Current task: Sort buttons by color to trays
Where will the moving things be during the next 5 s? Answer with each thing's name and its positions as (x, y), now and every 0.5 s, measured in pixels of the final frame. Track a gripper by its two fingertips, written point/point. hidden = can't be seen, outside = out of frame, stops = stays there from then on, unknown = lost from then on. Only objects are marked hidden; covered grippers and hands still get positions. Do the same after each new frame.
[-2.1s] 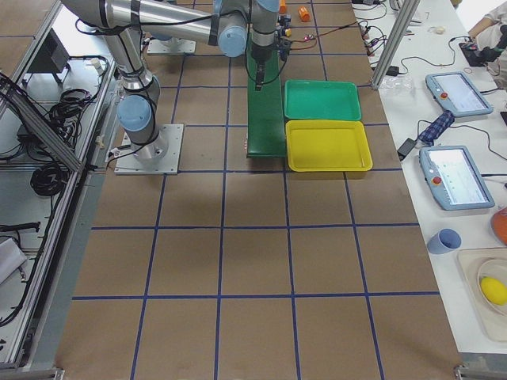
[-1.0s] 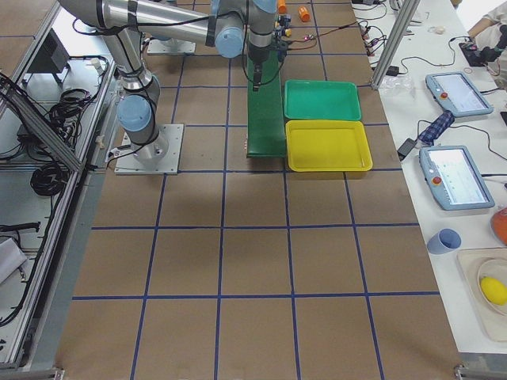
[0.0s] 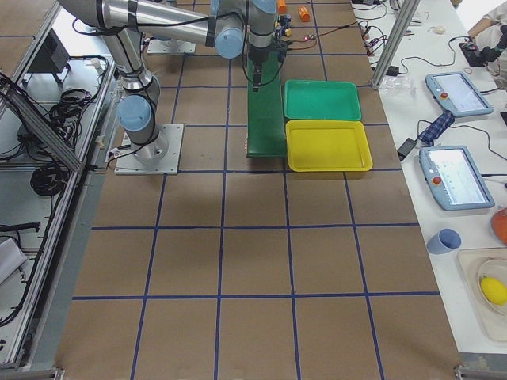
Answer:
robot's left gripper: outside outside outside outside outside outside outside/(281, 4) outside/(282, 7) stops

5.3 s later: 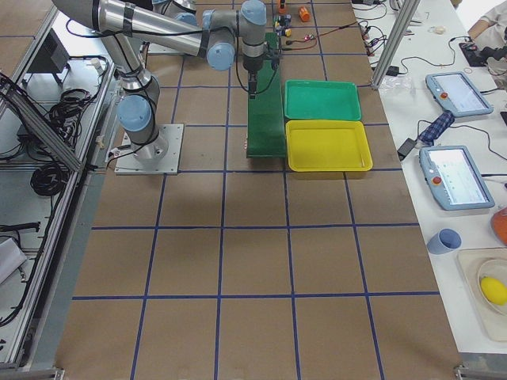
plain orange cylinder: (282, 6) (283, 4) (285, 1) (280, 10) (272, 23) (267, 30) (265, 34) (264, 37) hidden hidden hidden
robot's left gripper: (282, 4)/(282, 11) (283, 5)/(282, 12) outside/(285, 3) (285, 3)/(283, 11) (273, 21)/(270, 28) (269, 27)/(266, 34) (266, 30)/(264, 38) (264, 30)/(261, 38) (268, 14)/(266, 21) outside outside
robot's right gripper: (253, 83)/(252, 98) (251, 86)/(251, 101) (251, 86)/(251, 101) (251, 87)/(250, 102) (251, 87)/(250, 102) (251, 87)/(251, 101) (251, 87)/(250, 102) (251, 87)/(250, 102) (251, 87)/(250, 101) (257, 76)/(257, 91) (263, 68)/(263, 82)

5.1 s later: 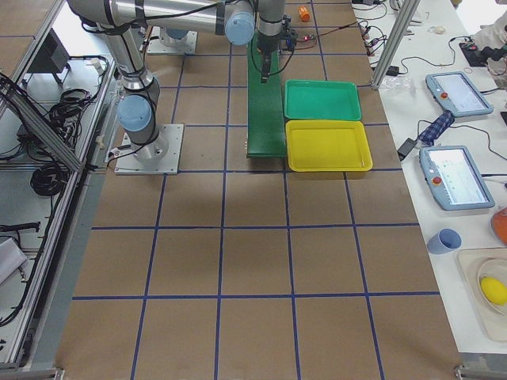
robot's left gripper: outside outside outside outside/(305, 4) (304, 2)/(309, 10) (304, 7)/(308, 14) (304, 9)/(307, 16) (303, 11)/(307, 18) (303, 13)/(307, 20) (305, 10)/(309, 17) outside/(307, 6)
robot's right gripper: (263, 67)/(263, 82) (263, 69)/(263, 84) (261, 71)/(261, 86) (260, 75)/(260, 90) (260, 76)/(260, 91) (260, 76)/(259, 91) (257, 80)/(257, 95) stops

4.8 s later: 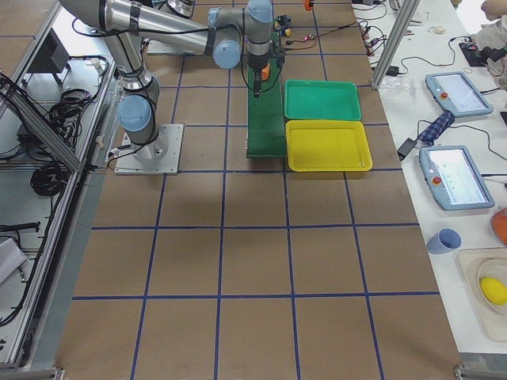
plain orange cylinder: (265, 72) (265, 74) (265, 77) (265, 79) (265, 81) (265, 84) (265, 87) (265, 90) (265, 93) (265, 96) (265, 99)
orange cylinder with white print: (307, 4) (294, 11) (282, 19) hidden hidden hidden hidden hidden hidden hidden (264, 47)
robot's left gripper: (307, 2)/(310, 9) (300, 4)/(301, 11) (280, 17)/(280, 24) (272, 28)/(271, 35) (268, 31)/(267, 38) (265, 31)/(264, 39) (266, 27)/(266, 35) (274, 3)/(274, 12) outside outside/(292, 7) (290, 10)/(291, 17)
robot's right gripper: (257, 82)/(257, 97) (257, 83)/(256, 97) (256, 83)/(256, 98) (256, 83)/(256, 98) (256, 83)/(256, 98) (254, 85)/(253, 99) (253, 85)/(252, 100) (253, 85)/(252, 100) (253, 85)/(252, 100) (252, 87)/(251, 102) (249, 91)/(248, 106)

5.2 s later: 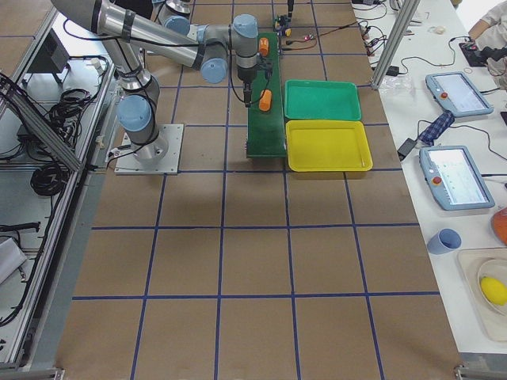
plain orange cylinder: (265, 100) (265, 103) (265, 106) (265, 110) (265, 113) (266, 117) (266, 120) (266, 123) (266, 128) (267, 131) (267, 135)
orange cylinder with white print: (264, 47) (264, 49) (264, 51) (264, 54) (264, 56) (264, 59) (264, 62) (264, 65) (264, 68) (264, 71) (264, 75)
dark push button: (284, 21) (284, 20) (284, 18) (278, 21) (270, 23) (267, 28) (265, 32) (264, 37) (264, 39) (264, 42) (264, 45)
robot's left gripper: (289, 12)/(289, 20) (288, 16)/(288, 23) (288, 20)/(288, 24) (286, 16)/(286, 19) (279, 21)/(278, 25) (267, 32)/(267, 35) (266, 31)/(265, 37) (271, 18)/(270, 26) (280, 4)/(279, 12) (287, 12)/(282, 20) (288, 21)/(283, 29)

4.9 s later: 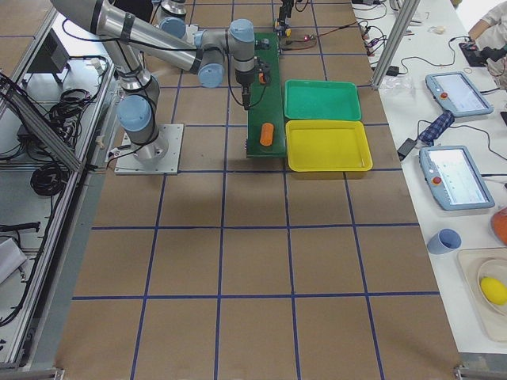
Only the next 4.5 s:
plain orange cylinder: (267, 135) (267, 138) (267, 142) (268, 146) (264, 160) (256, 186) stops
orange cylinder with white print: (264, 74) (264, 77) (264, 80) (264, 83) (265, 86) (265, 89) (265, 91) (265, 94) (265, 97) (265, 100)
dark push button: (264, 44) (264, 46) (264, 49) (264, 52) (265, 54) (265, 56) (265, 58) (265, 61) (265, 63) (265, 66)
yellow push button: (286, 32) (286, 32) (286, 32) (286, 32) (286, 30) (286, 24) (284, 21) (284, 19) hidden hidden
robot's left gripper: (288, 20)/(283, 28) (288, 25)/(282, 32) (286, 28)/(282, 34) (285, 31)/(281, 36) (285, 32)/(283, 36) (286, 25)/(284, 28) (285, 19)/(285, 23) (275, 27)/(276, 30) (266, 31)/(267, 34) (265, 27)/(266, 35)
robot's right gripper: (248, 95)/(247, 110) (248, 95)/(247, 110) (248, 95)/(247, 110) (248, 95)/(247, 110) (248, 95)/(247, 110) (248, 95)/(247, 110) (248, 95)/(247, 110) (248, 95)/(248, 109) (257, 83)/(257, 97) (253, 63)/(253, 78)

